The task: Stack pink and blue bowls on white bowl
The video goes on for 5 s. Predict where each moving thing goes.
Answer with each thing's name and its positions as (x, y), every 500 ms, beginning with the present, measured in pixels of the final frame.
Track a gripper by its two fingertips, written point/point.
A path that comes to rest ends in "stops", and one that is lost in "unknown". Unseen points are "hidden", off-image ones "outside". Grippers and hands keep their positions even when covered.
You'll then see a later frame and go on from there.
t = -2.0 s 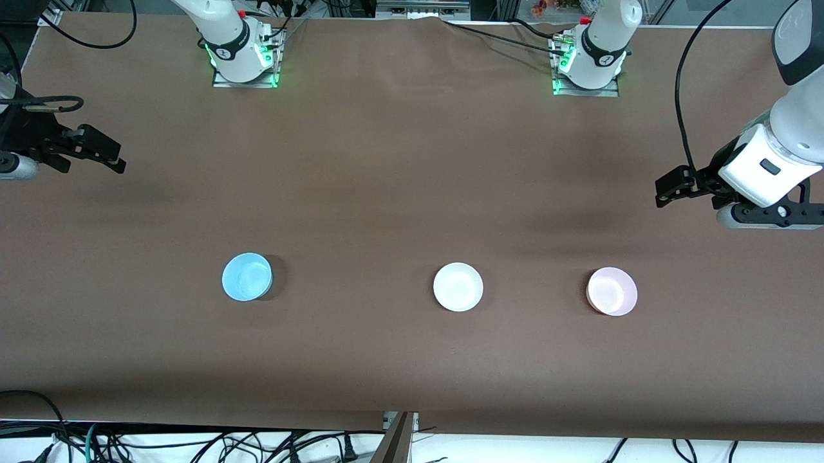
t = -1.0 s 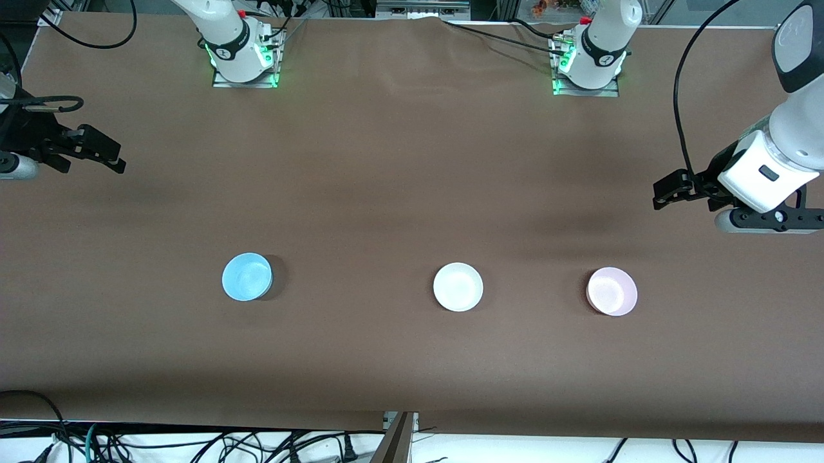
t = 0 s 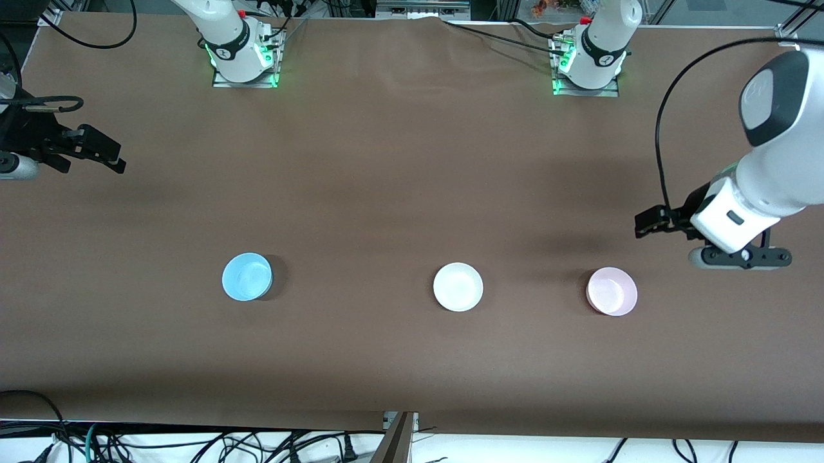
robot's left gripper: (637, 234)/(684, 235) (612, 256)/(655, 258) (603, 275)/(644, 276) (598, 290)/(638, 291) (589, 287)/(628, 288) (588, 288)/(626, 289) (584, 287)/(622, 288) (581, 288)/(619, 289) (570, 293)/(607, 296) stops

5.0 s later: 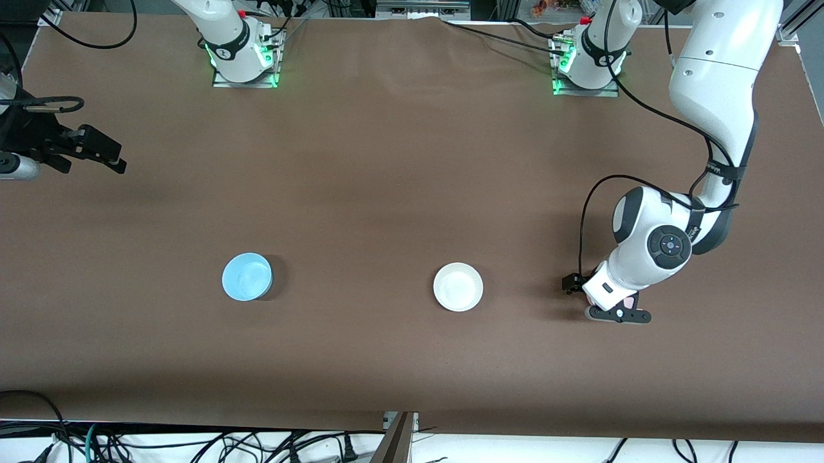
robot's left gripper: (569, 291)/(604, 294) (567, 288)/(602, 292) (568, 288)/(602, 291) (568, 287)/(602, 290) (570, 287)/(601, 289) (572, 287)/(598, 290) (574, 288)/(595, 290) (576, 288)/(593, 289) (579, 289)/(589, 289) (584, 290)/(586, 290) (585, 290)/(586, 290)

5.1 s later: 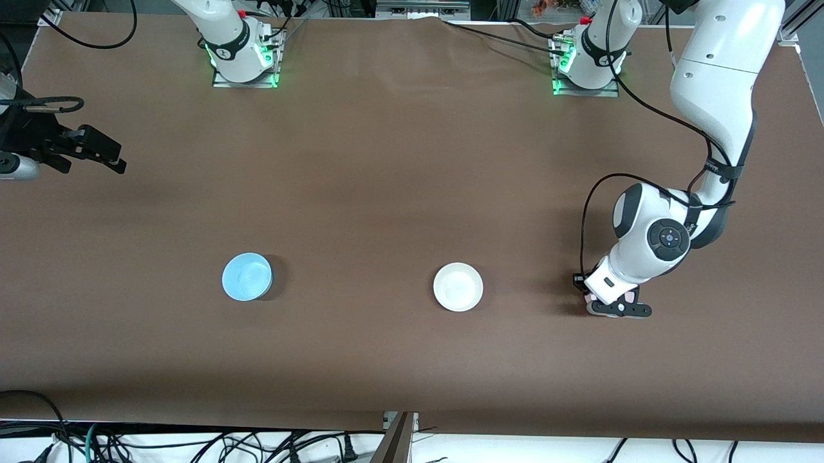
pink bowl: (612, 292) (608, 293) (604, 294) (582, 290) (550, 277) (525, 266) (510, 260) (487, 264) (474, 270) (464, 277) (461, 279)
robot's left gripper: (585, 291)/(586, 291) (583, 296)/(584, 296) (578, 298)/(579, 298) (556, 292)/(558, 292) (526, 282)/(527, 282) (497, 269)/(498, 269) (483, 270)/(484, 269) (463, 274)/(464, 273) (452, 282)/(453, 282) (446, 292)/(447, 291) (444, 298)/(445, 297)
robot's right gripper: (71, 168)/(121, 169) (70, 168)/(121, 169) (67, 168)/(117, 169) (55, 167)/(105, 170) stops

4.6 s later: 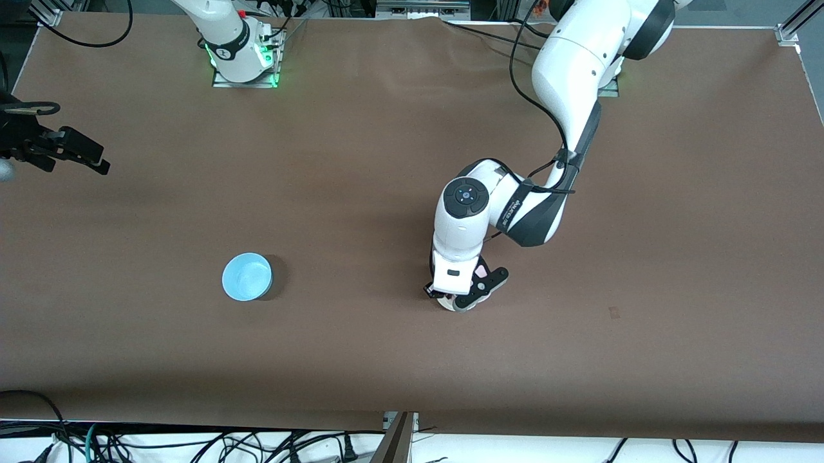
robot's left gripper: (446, 294)/(447, 293) (443, 298)/(444, 297) (444, 297)/(445, 297) (446, 295)/(447, 294) (444, 291)/(445, 291) (443, 293)/(448, 290) (441, 295)/(450, 288) (450, 287)/(460, 280) (483, 282)/(494, 275) (539, 273)/(553, 267) (609, 261)/(626, 257)
robot's right gripper: (55, 167)/(105, 170) (55, 167)/(105, 170) (55, 167)/(105, 170) (55, 167)/(105, 170) (55, 167)/(105, 170) (55, 167)/(105, 170) (55, 167)/(105, 170) (56, 168)/(106, 171) (72, 176)/(121, 178) (82, 186)/(129, 188) (86, 189)/(132, 191)

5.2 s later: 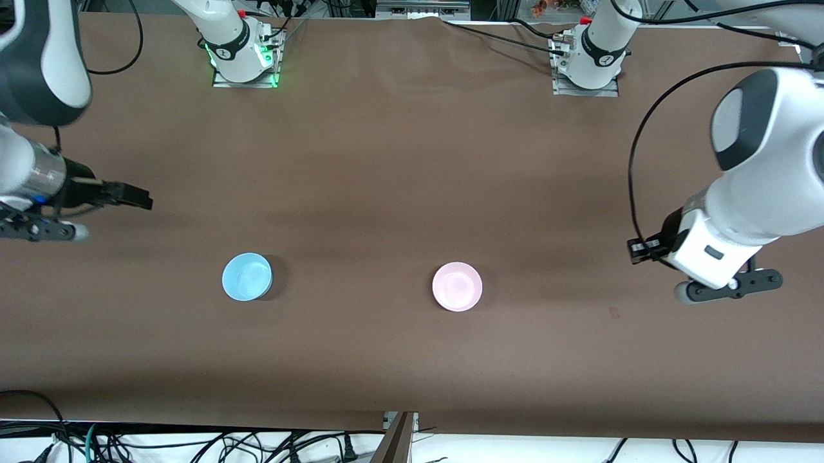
blue bowl: (247, 277) (247, 277) (247, 277) (247, 277) (253, 279) (306, 280) (382, 267) (425, 262) (448, 269) (456, 275) (455, 281)
robot's left gripper: (631, 258)/(649, 255) (666, 243)/(687, 241) (694, 228)/(715, 227) (696, 210)/(718, 210) (684, 197)/(709, 198) (683, 186)/(716, 188) (700, 180)/(757, 182) (687, 184)/(743, 187) (679, 204)/(731, 207) stops
robot's right gripper: (104, 201)/(147, 204) (164, 254)/(202, 255) (197, 272)/(230, 273) (212, 273)/(238, 274) (230, 275)/(231, 275) (278, 280)/(279, 280) (361, 258)/(361, 259) (426, 249)/(427, 250) (441, 258)/(442, 258) (437, 264)/(437, 264) (437, 269)/(438, 270)

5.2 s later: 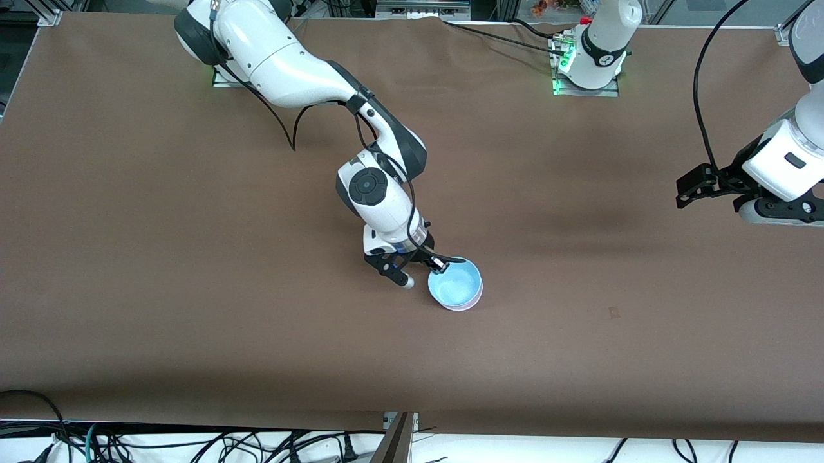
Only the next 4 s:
robot's right gripper: (436, 271)/(437, 271) (437, 274)/(438, 274) (437, 273)/(440, 275) (426, 267)/(449, 282) (351, 283)/(382, 304) (229, 257)/(265, 278) (110, 186)/(152, 200) (86, 165)/(132, 176) (72, 161)/(122, 167)

